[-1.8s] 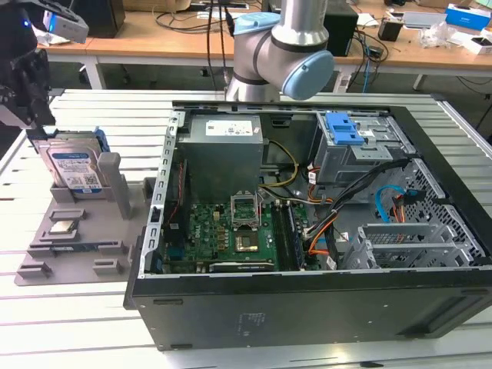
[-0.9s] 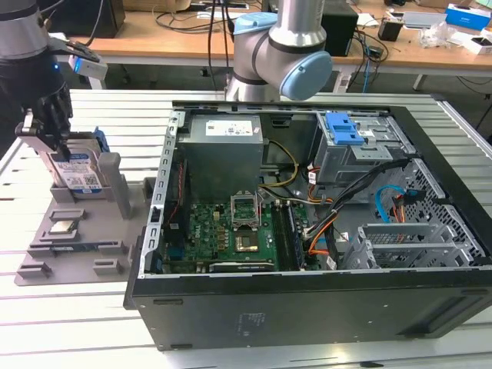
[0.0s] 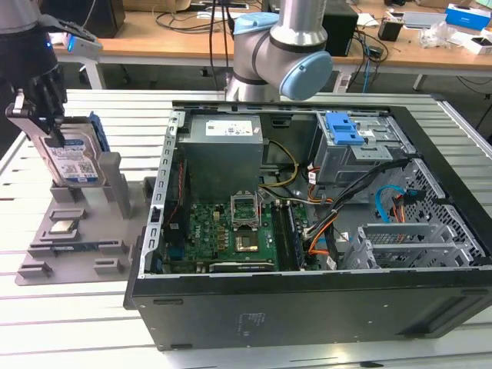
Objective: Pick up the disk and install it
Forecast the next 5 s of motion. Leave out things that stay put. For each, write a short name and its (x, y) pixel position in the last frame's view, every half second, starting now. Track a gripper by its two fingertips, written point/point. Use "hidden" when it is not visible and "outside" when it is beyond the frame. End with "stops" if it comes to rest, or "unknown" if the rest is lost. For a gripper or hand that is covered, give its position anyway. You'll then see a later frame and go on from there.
hard disk in blue caddy: (71, 151) (63, 130) (52, 99) (46, 83) (44, 76) (42, 70) (40, 62) (37, 54) (35, 45) (34, 42) (33, 40)
black two-finger gripper: (55, 147)/(58, 140) (45, 123)/(48, 116) (29, 89)/(32, 83) (20, 71)/(24, 65) (17, 63)/(21, 58) (13, 55)/(17, 50) (9, 46)/(14, 41) (5, 36)/(10, 31) (2, 26)/(7, 22) (1, 23)/(6, 18) (1, 19)/(4, 15)

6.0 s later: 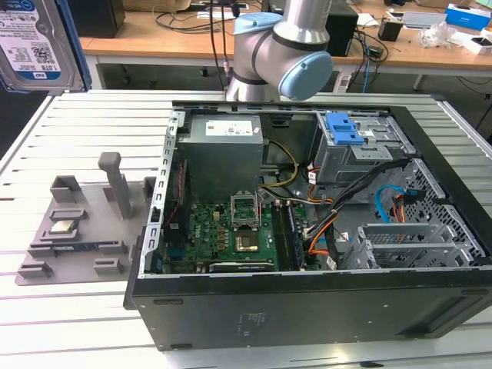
hard disk in blue caddy: (31, 34) (44, 34) (58, 34) (78, 34) (95, 34) (115, 34) (136, 35) (148, 35) (161, 35) (174, 35) (188, 35)
black two-finger gripper: (0, 12)/(2, 8) (13, 12)/(16, 7) (28, 12)/(32, 7) (50, 12)/(54, 8) (70, 13)/(74, 8) (93, 13)/(96, 9) (117, 14)/(119, 9) (130, 15)/(133, 10) (144, 15)/(146, 11) (159, 16)/(161, 11) (174, 16)/(175, 12)

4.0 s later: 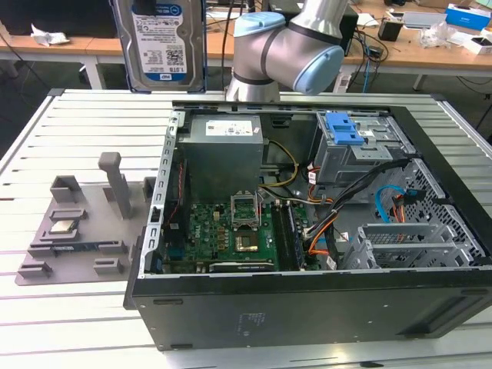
hard disk in blue caddy: (161, 35) (174, 35) (188, 35) (201, 35) (213, 35) (224, 35) (236, 36) (242, 37) (243, 39) (244, 47) (244, 50)
black two-finger gripper: (144, 15)/(146, 11) (159, 16)/(161, 11) (174, 16)/(175, 12) (189, 17)/(190, 12) (202, 17)/(203, 13) (213, 18)/(214, 13) (226, 18)/(226, 14) (232, 20)/(232, 15) (234, 22)/(234, 16) (234, 28)/(234, 23) (235, 32)/(235, 26)

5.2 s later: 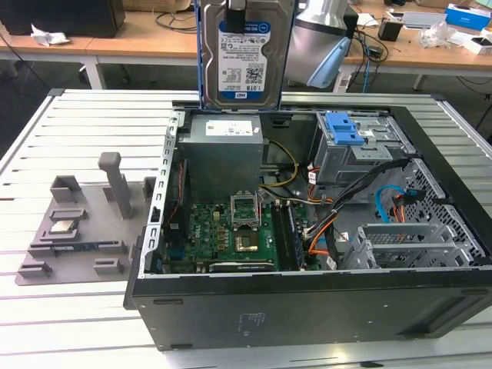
hard disk in blue caddy: (244, 51) (245, 53) (246, 56) (246, 58) (246, 60) (246, 64) (247, 67) (248, 70) (248, 74) (249, 78) (249, 83)
black two-finger gripper: (235, 33)/(235, 27) (235, 36)/(235, 30) (235, 39)/(235, 33) (235, 42)/(235, 35) (236, 43)/(236, 37) (236, 47)/(236, 40) (236, 51)/(236, 44) (237, 55)/(237, 47) (237, 58)/(237, 51) (237, 63)/(237, 55) (238, 68)/(238, 60)

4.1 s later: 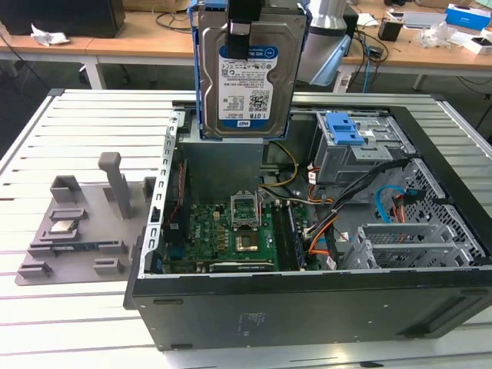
hard disk in blue caddy: (248, 75) (249, 79) (250, 83) (250, 88) (251, 93) (252, 100) (253, 107) (255, 115) (256, 121) (257, 128) (258, 134)
black two-finger gripper: (237, 59)/(237, 52) (237, 64)/(237, 56) (238, 68)/(238, 60) (238, 73)/(238, 65) (238, 78)/(238, 70) (239, 86)/(239, 77) (240, 94)/(240, 84) (241, 101)/(241, 92) (242, 109)/(242, 99) (243, 116)/(243, 105) (243, 123)/(243, 111)

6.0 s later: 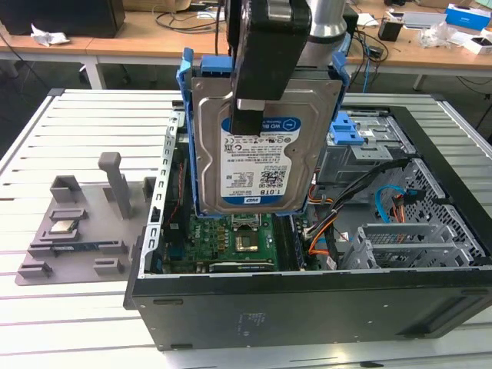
hard disk in blue caddy: (260, 145) (285, 145) (305, 145) (319, 145) (330, 146) (338, 146) (347, 146) (355, 149) (361, 153) (372, 158) (384, 161)
black two-finger gripper: (245, 135)/(245, 123) (274, 136)/(273, 124) (296, 137)/(293, 124) (312, 137)/(309, 125) (324, 138)/(320, 125) (333, 138)/(329, 125) (344, 138)/(339, 126) (352, 140)/(348, 128) (359, 145)/(354, 132) (371, 151)/(365, 138) (384, 155)/(378, 142)

